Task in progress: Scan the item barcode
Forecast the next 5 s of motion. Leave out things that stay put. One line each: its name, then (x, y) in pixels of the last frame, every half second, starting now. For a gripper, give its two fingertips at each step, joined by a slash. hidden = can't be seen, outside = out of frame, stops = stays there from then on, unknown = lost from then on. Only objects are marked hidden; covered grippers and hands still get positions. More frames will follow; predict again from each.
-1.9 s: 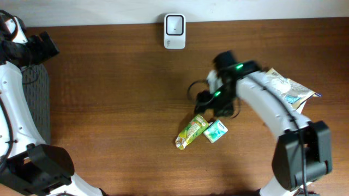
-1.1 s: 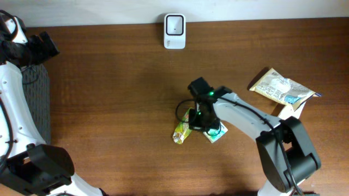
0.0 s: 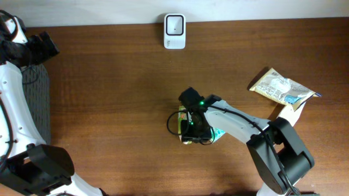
green and yellow pouch: (186, 125) (185, 123) (168, 95) (169, 87) (174, 83) (186, 21) (185, 13) (189, 21) (181, 20) (189, 10) (248, 52)
right gripper: (184, 123)/(185, 139) (183, 120)/(185, 133) (169, 103)/(169, 109) (171, 97)/(170, 102) (176, 93)/(176, 98) (183, 27)/(189, 27) (187, 19)/(192, 21) (189, 24)/(194, 26) (183, 23)/(189, 24) (190, 14)/(195, 16) (243, 59)/(245, 64)

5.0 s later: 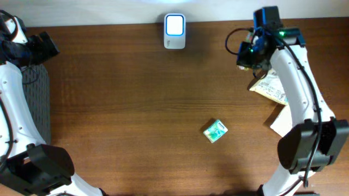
green and yellow pouch: (248, 52) (250, 84) (258, 86) stops
small teal tissue pack: (215, 131) (215, 131) (215, 131) (215, 131) (215, 131) (202, 126) (200, 125) (200, 125) (187, 109) (180, 73) (187, 52)
pale yellow snack bag: (284, 89) (286, 90) (294, 88) stops
right gripper: (243, 59)/(245, 64) (245, 89)/(247, 94) (250, 81)/(256, 88) (206, 117)/(217, 118) (215, 128)/(226, 133) (209, 113)/(210, 124) (204, 107)/(205, 117) (204, 117)/(205, 127) (191, 109)/(192, 113) (185, 78)/(186, 80) (191, 58)/(192, 61)

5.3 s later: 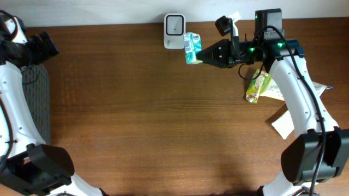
small teal tissue pack: (193, 48) (185, 76) (183, 27) (178, 22) (184, 30) (217, 60) (250, 91) (270, 109) stops
right gripper: (196, 54)/(197, 57) (190, 77)/(191, 82) (183, 26)/(187, 28) (179, 23)/(184, 24) (184, 30)/(190, 31) (212, 55)/(223, 57) (241, 80)/(256, 82) (259, 95)/(280, 98) (262, 95)/(290, 97) (264, 95)/(300, 96) (255, 102)/(289, 102)

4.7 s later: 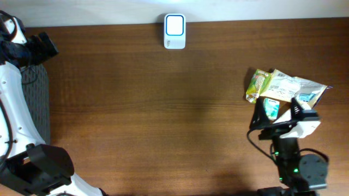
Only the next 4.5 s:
left gripper: (45, 34)/(57, 52) (45, 34)/(57, 52) (45, 34)/(57, 52) (49, 38)/(60, 57) (81, 73)/(86, 94) (82, 109)/(115, 117) (86, 119)/(119, 125) (92, 119)/(124, 126) (97, 118)/(129, 127) (97, 118)/(129, 127)
right gripper: (259, 97)/(294, 98) (253, 104)/(286, 104) (247, 111)/(279, 111) (242, 117)/(272, 117) stops

